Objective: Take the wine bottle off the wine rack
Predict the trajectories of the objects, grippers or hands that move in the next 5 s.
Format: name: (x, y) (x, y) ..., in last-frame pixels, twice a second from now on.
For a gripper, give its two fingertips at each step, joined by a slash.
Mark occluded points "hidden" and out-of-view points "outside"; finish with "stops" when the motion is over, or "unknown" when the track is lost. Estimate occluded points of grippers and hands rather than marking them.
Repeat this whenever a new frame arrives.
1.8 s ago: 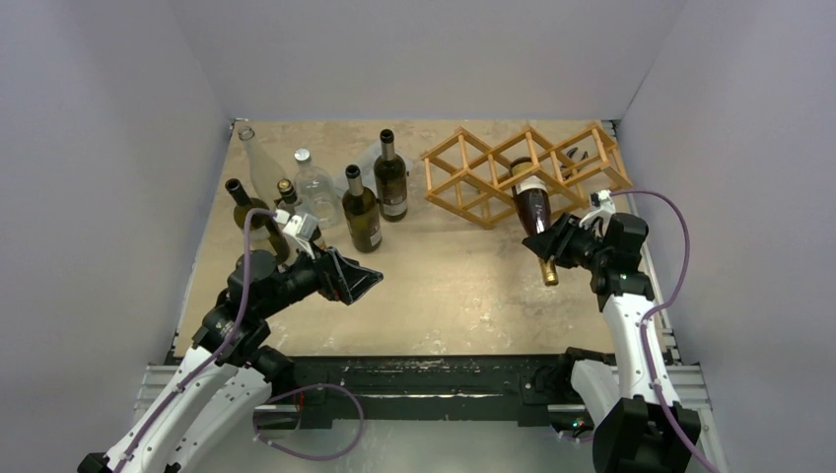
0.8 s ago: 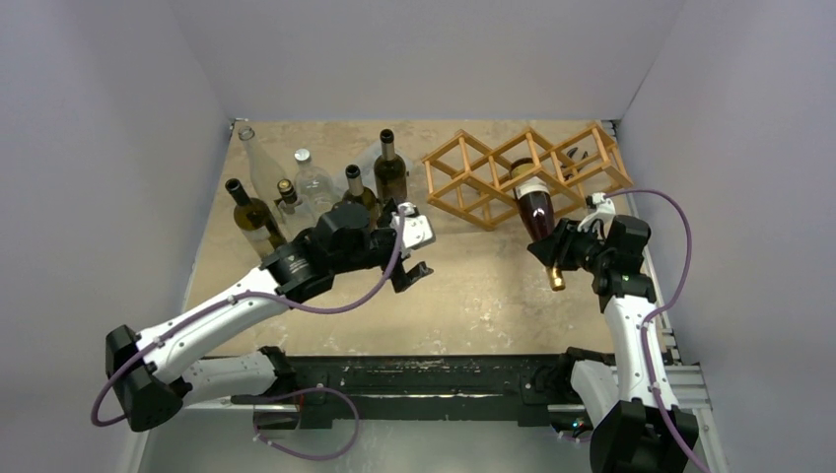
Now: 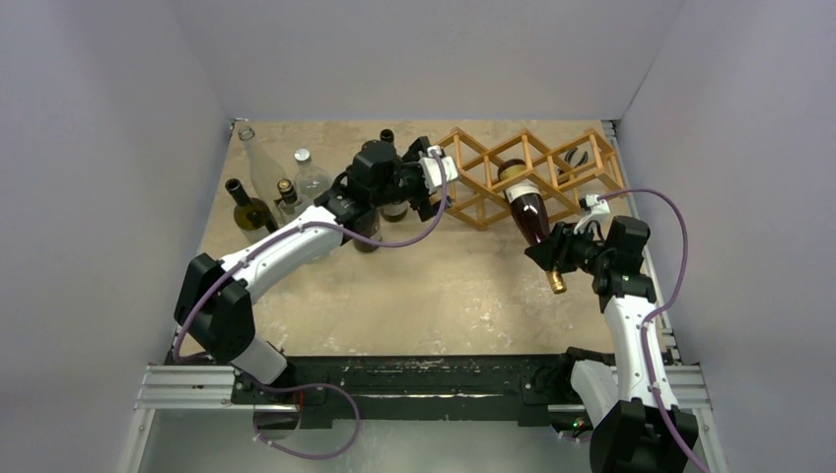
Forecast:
dark wine bottle with gold foil: (532, 220) (532, 220) (532, 220) (532, 220) (534, 222) (535, 225) (536, 228) (537, 230) (537, 232) stops
robot's left gripper: (442, 163)/(455, 199) (449, 171)/(455, 193) (450, 178)/(454, 192) stops
robot's right gripper: (526, 249)/(539, 247) (526, 249)/(539, 247) (526, 248)/(539, 246) (526, 248)/(539, 246) (528, 252)/(542, 250) (530, 253)/(544, 252) (532, 257)/(545, 257) (532, 257)/(545, 259) (534, 258)/(547, 260) stops

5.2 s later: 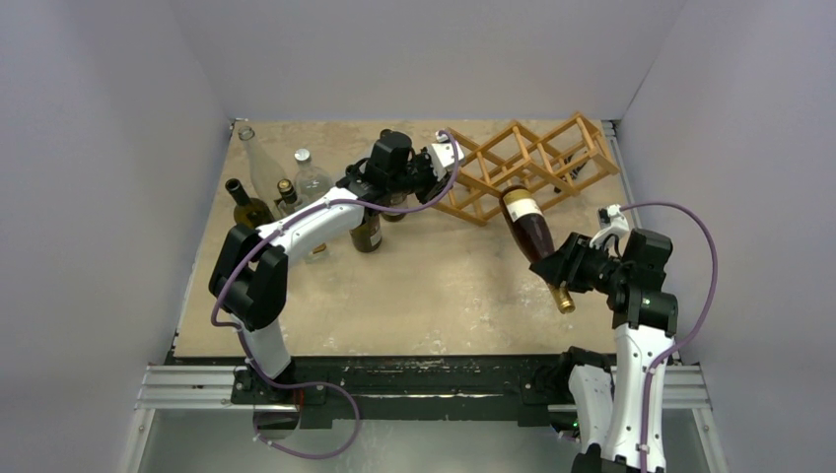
dark wine bottle with gold foil: (533, 239) (529, 242) (529, 241) (526, 241) (524, 242) (522, 247) (517, 255) (513, 262) (509, 267) stops
robot's left gripper: (451, 181)/(453, 184) (444, 172)/(452, 186) (437, 166)/(454, 195) (432, 179)/(451, 214) (436, 209)/(450, 252) (435, 245)/(445, 289) (445, 257)/(454, 300) (480, 253)/(482, 296) (506, 251)/(504, 293) (512, 254)/(508, 295) (516, 252)/(511, 291)
robot's right gripper: (532, 264)/(545, 266) (529, 265)/(541, 268) (529, 263)/(540, 266) (527, 264)/(538, 267) (525, 263)/(536, 267) (524, 266)/(535, 270) (521, 279)/(531, 283) (515, 284)/(525, 288) (511, 284)/(520, 289) stops

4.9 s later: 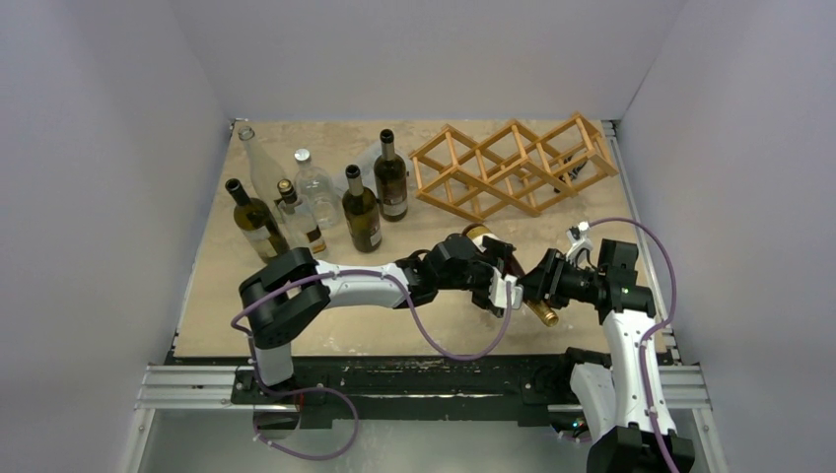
dark wine bottle with gold foil: (506, 268) (506, 268) (506, 269) (502, 264) (493, 259) (484, 260) (477, 259) (474, 259) (470, 260) (470, 264) (470, 268)
robot's left gripper: (517, 252)/(511, 291) (517, 256)/(512, 287) (516, 261)/(511, 289) (512, 254)/(508, 281) (501, 247)/(500, 275) (492, 247)/(494, 276) (480, 242)/(488, 271) (469, 242)/(483, 267) (469, 247)/(484, 269) (470, 250)/(485, 272) (472, 253)/(486, 276)
robot's right gripper: (508, 287)/(517, 292) (508, 287)/(517, 292) (507, 288)/(516, 294) (504, 281)/(515, 286) (503, 278)/(515, 274) (509, 271)/(520, 249) (515, 267)/(527, 226) (506, 263)/(511, 216) (486, 275)/(480, 230) (478, 269)/(472, 232) (475, 254)/(472, 235)

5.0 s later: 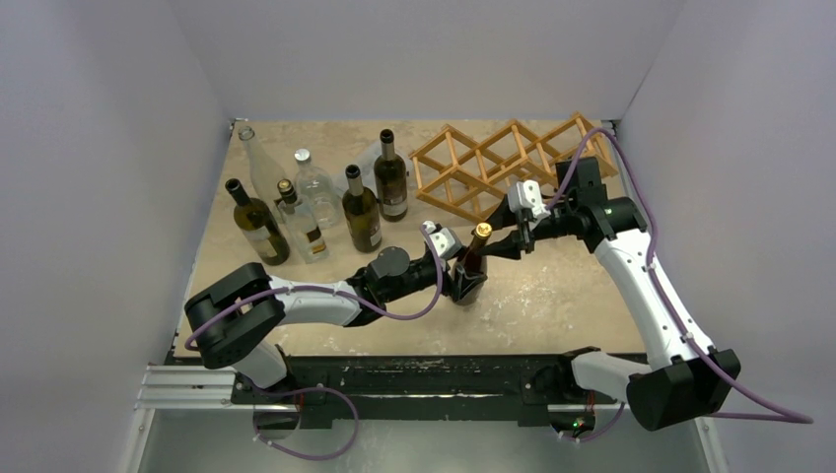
dark wine bottle with gold foil: (470, 268) (470, 270) (478, 269) (503, 258) (536, 236) (568, 221) (596, 209) (600, 205) stops
robot's left gripper: (472, 254)/(486, 276) (469, 254)/(486, 279) (457, 254)/(478, 284) (443, 259)/(464, 290) (426, 261)/(448, 294) (417, 263)/(439, 296) (410, 266)/(432, 299) (401, 262)/(425, 294) (392, 259)/(418, 289) (385, 250)/(413, 280) (368, 233)/(400, 260)
robot's right gripper: (474, 252)/(472, 235) (473, 251)/(471, 238) (479, 246)/(479, 234) (509, 228)/(513, 218) (543, 200)/(550, 192) (588, 175)/(597, 170) (610, 167)/(620, 162) (613, 164)/(622, 159) (614, 163)/(624, 158) (611, 154)/(635, 139) (610, 142)/(647, 117)

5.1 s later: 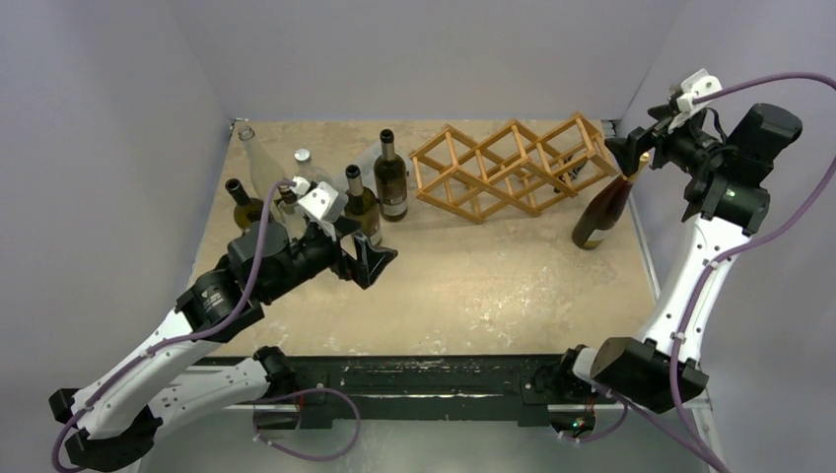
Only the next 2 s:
robot's left gripper: (364, 225)/(397, 251) (355, 207)/(388, 229) (341, 203)/(374, 223) (334, 212)/(365, 231) (327, 220)/(360, 238)
robot's right gripper: (608, 139)/(649, 111) (586, 154)/(619, 126) (568, 183)/(598, 158) (566, 193)/(599, 171) (567, 192)/(603, 173)

